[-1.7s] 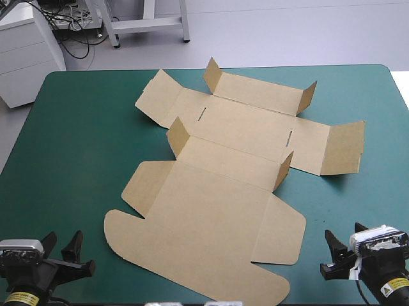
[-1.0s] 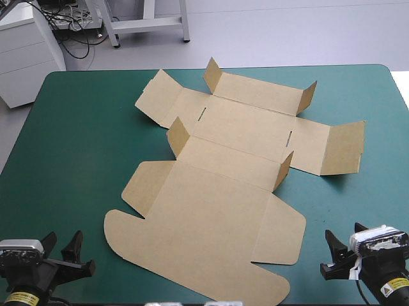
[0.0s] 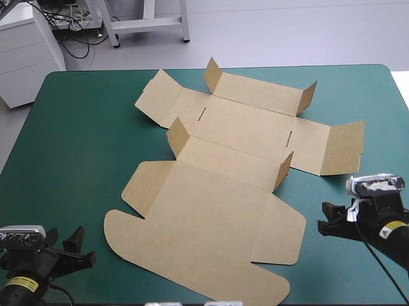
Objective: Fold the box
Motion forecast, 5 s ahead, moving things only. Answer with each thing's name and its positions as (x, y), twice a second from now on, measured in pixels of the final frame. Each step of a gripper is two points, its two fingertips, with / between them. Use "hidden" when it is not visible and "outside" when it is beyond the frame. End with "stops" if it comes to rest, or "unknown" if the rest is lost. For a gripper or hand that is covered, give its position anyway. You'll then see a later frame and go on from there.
brown cardboard box: (228, 184) (228, 184) (228, 184) (228, 184) (228, 184) (228, 184) (229, 185) (233, 192) (239, 191) (250, 193) (256, 195)
left gripper: (55, 228)/(82, 227) (54, 219)/(81, 218) (53, 210)/(80, 209) (53, 203)/(80, 202) (54, 206)/(81, 205) (54, 209)/(81, 207) (54, 210)/(81, 208) (55, 213)/(81, 211) (55, 219)/(82, 217) (51, 218)/(78, 217) (47, 218)/(74, 217)
right gripper: (324, 203)/(353, 203) (309, 190)/(336, 191) (294, 176)/(320, 180) (281, 165)/(306, 170) (277, 166)/(301, 172) (273, 172)/(291, 176) (282, 173)/(285, 173) (283, 166)/(286, 166) (284, 156)/(286, 155) (285, 153)/(287, 152) (281, 150)/(283, 148)

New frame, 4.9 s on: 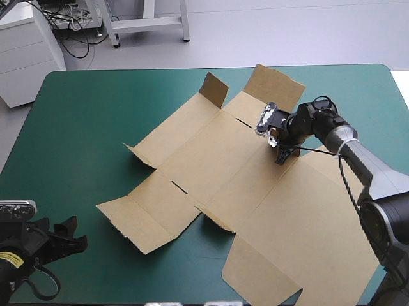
brown cardboard box: (258, 194) (246, 197) (234, 199) (226, 201) stops
left gripper: (47, 218)/(75, 217) (44, 218)/(72, 217) (40, 219)/(69, 217) (39, 220)/(68, 218) (40, 222)/(69, 221) (61, 208)/(84, 208) (75, 190)/(95, 192) (80, 198)/(97, 192) (71, 209)/(93, 199) (85, 212)/(102, 204) (97, 209)/(111, 202)
right gripper: (286, 150)/(288, 149) (265, 147)/(266, 144) (244, 143)/(244, 140) (229, 140)/(231, 134) (226, 138)/(231, 124) (268, 134)/(281, 126) (302, 126)/(324, 123) (320, 158)/(340, 151) (319, 185)/(342, 178) stops

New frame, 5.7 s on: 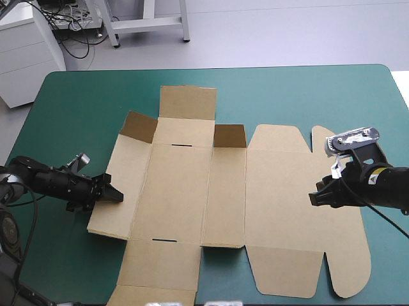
brown cardboard box: (227, 203) (227, 202) (225, 193) (217, 190) (213, 190) (218, 195) (221, 205) (221, 209) (217, 206) stops
left gripper: (115, 205)/(123, 198) (121, 202)/(123, 199) (123, 183)/(126, 180) (132, 150)/(134, 150) (149, 125)/(151, 127) (168, 119)/(170, 122) (173, 131)/(175, 134) (176, 138)/(177, 140) (180, 133)/(181, 136) (181, 131)/(183, 135) (183, 131)/(184, 134)
right gripper: (318, 185)/(342, 178) (318, 185)/(342, 178) (318, 185)/(342, 178) (318, 185)/(342, 178) (317, 184)/(341, 178) (327, 182)/(348, 175) (341, 179)/(362, 172) (343, 169)/(365, 163) (338, 132)/(358, 129) (331, 103)/(347, 104) (319, 98)/(327, 100)

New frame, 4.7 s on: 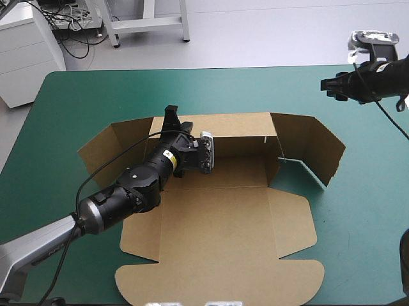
brown cardboard box: (216, 205) (216, 205) (216, 205) (215, 205) (211, 206) (208, 207) (207, 206) (206, 206) (204, 206) stops
left gripper: (181, 131)/(183, 135) (183, 130)/(185, 133) (183, 130)/(185, 133) (183, 130)/(185, 133) (183, 130)/(185, 133) (183, 130)/(184, 133) (181, 128)/(183, 131) (179, 127)/(180, 131) (176, 127)/(178, 130) (173, 126)/(175, 130) (171, 126)/(172, 129)
right gripper: (328, 94)/(341, 98) (313, 101)/(320, 102) (306, 108)/(311, 109) (298, 115)/(302, 116) (289, 122)/(293, 124) (285, 146)/(288, 150) (270, 163)/(272, 167) (257, 159)/(259, 162) (248, 154)/(250, 158) (240, 149)/(242, 153) (239, 143)/(244, 143)

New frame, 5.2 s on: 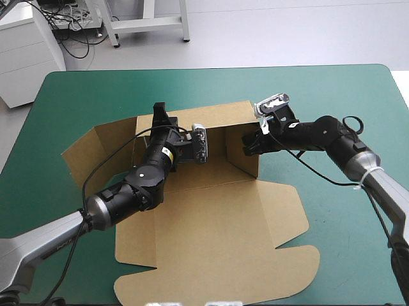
brown cardboard box: (201, 205) (201, 205) (209, 209) (211, 209) (213, 209) (225, 206) (241, 204) (255, 204) (259, 202) (255, 194) (251, 189)
left gripper: (170, 126)/(171, 129) (174, 125)/(175, 128) (192, 126)/(193, 132) (177, 115)/(190, 131) (158, 106)/(181, 131) (89, 125)/(107, 137) (59, 141)/(73, 148) (65, 148)/(78, 156) (66, 148)/(79, 156) stops
right gripper: (242, 139)/(250, 138) (249, 133)/(254, 132) (248, 133)/(252, 133) (248, 132)/(252, 132) (248, 131)/(253, 130) (259, 126)/(264, 125) (275, 120)/(280, 120) (292, 120)/(297, 120) (295, 121)/(299, 120) (284, 116)/(294, 114) (276, 117)/(294, 112)

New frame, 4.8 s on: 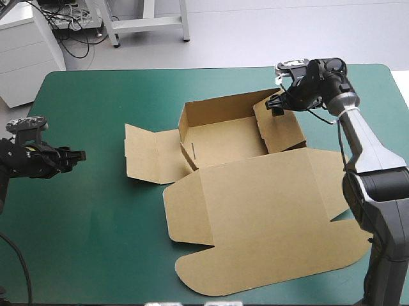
brown cardboard box: (251, 189) (251, 189) (251, 189) (251, 189) (251, 189) (251, 189) (248, 179) (231, 147) (222, 157) (231, 162) (243, 165)
left gripper: (68, 149)/(81, 157) (69, 149)/(81, 158) (69, 149)/(81, 158) (69, 149)/(81, 158) (70, 149)/(82, 158) (70, 149)/(82, 158) (70, 149)/(82, 157) (91, 138)/(105, 148) (124, 123)/(135, 130) (150, 111)/(156, 116) (164, 99)/(166, 104)
right gripper: (275, 115)/(293, 110) (277, 121)/(295, 115) (279, 126)/(298, 119) (281, 131)/(299, 123) (284, 128)/(296, 123) (288, 126)/(292, 124) (289, 112)/(294, 111) (297, 88)/(302, 88) (285, 93)/(290, 92) (284, 96)/(288, 96) (285, 98)/(289, 98)

